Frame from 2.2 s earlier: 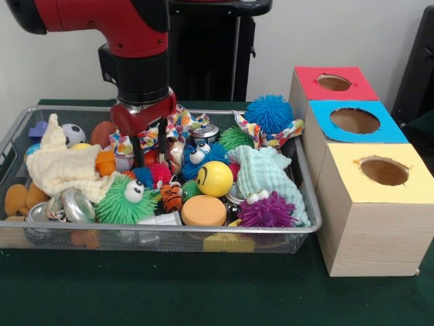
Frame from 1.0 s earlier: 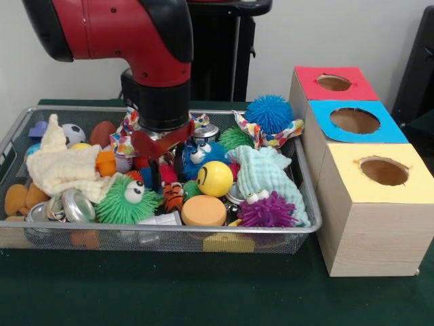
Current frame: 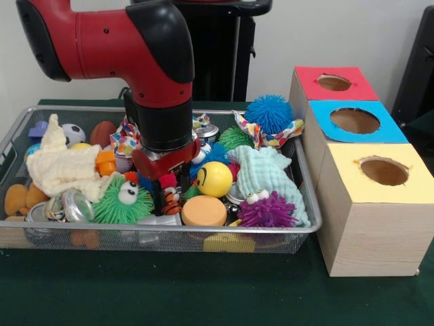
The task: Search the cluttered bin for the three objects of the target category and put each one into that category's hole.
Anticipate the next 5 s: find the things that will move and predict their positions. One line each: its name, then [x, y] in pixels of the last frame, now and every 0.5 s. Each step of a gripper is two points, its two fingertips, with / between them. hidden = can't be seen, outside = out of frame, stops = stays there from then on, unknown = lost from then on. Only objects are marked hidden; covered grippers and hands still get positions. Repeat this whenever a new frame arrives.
orange striped plush tiger: [172, 202] [169, 200] [165, 200] [164, 201] [163, 202] [168, 195] [186, 172] [204, 144] [221, 104] [253, 78] [300, 73]
gripper: [183, 196]/[166, 207] [178, 196]/[161, 207] [168, 195]/[151, 206] [161, 198]/[153, 203] [156, 204]/[156, 205] [161, 194]/[161, 194] [175, 168]/[175, 168] [193, 142]/[193, 142] [206, 101]/[206, 101] [232, 73]/[232, 73] [289, 72]/[289, 72]

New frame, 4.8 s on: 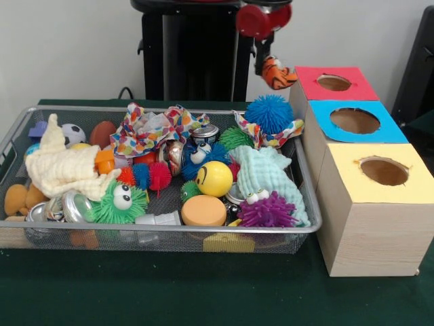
orange striped plush tiger: [278, 74] [316, 69] [316, 70] [311, 76] [310, 78] [323, 77] [332, 76] stops
gripper: [268, 72]/[268, 72] [307, 68]/[307, 68] [299, 67]/[299, 67] [296, 78]/[295, 78] [295, 77]/[295, 77] [306, 74]/[306, 74] [319, 72]/[319, 72] [315, 73]/[315, 73] stops

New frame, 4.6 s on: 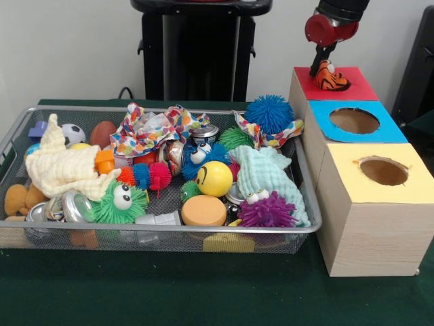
gripper: [315, 74]/[315, 74] [316, 74]/[312, 75] [317, 74]/[304, 78] [318, 69]/[305, 73] [324, 53]/[311, 57] [328, 50]/[314, 54] [329, 52]/[329, 52] [347, 59]/[347, 59] [353, 62]/[353, 62] [347, 61]/[347, 61] [333, 63]/[333, 63]

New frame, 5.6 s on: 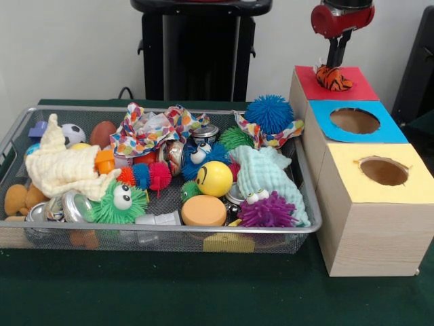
gripper: [332, 66]/[332, 66] [332, 66]/[332, 66] [323, 84]/[323, 84] [324, 85]/[324, 85] [326, 84]/[326, 84] [324, 80]/[324, 80] [325, 79]/[325, 79] [335, 84]/[335, 84] [342, 88]/[342, 88] [344, 86]/[344, 86] [349, 67]/[349, 67]

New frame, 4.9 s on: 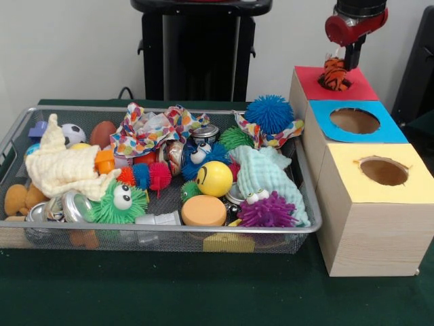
orange striped plush tiger: [335, 75] [334, 77] [334, 78] [334, 78] [334, 79] [335, 80] [336, 80] [336, 80] [336, 80] [335, 82] [334, 85]
gripper: [349, 68]/[349, 68] [347, 62]/[347, 62] [338, 61]/[338, 61] [336, 61]/[336, 61] [331, 67]/[331, 67] [320, 85]/[320, 85] [319, 87]/[319, 87] [323, 84]/[323, 84] [340, 77]/[340, 77] [337, 81]/[337, 81] [326, 89]/[326, 89]

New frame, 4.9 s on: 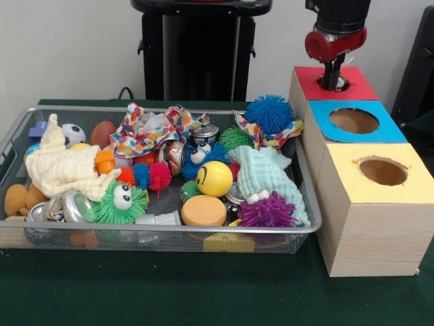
gripper: [329, 87]/[329, 87] [325, 91]/[325, 91] [334, 72]/[334, 72] [342, 51]/[342, 51] [333, 53]/[333, 53] [275, 63]/[275, 63] [226, 74]/[226, 74] [231, 109]/[231, 109] [257, 131]/[236, 140] [253, 134]/[232, 143] [259, 143]/[238, 153]

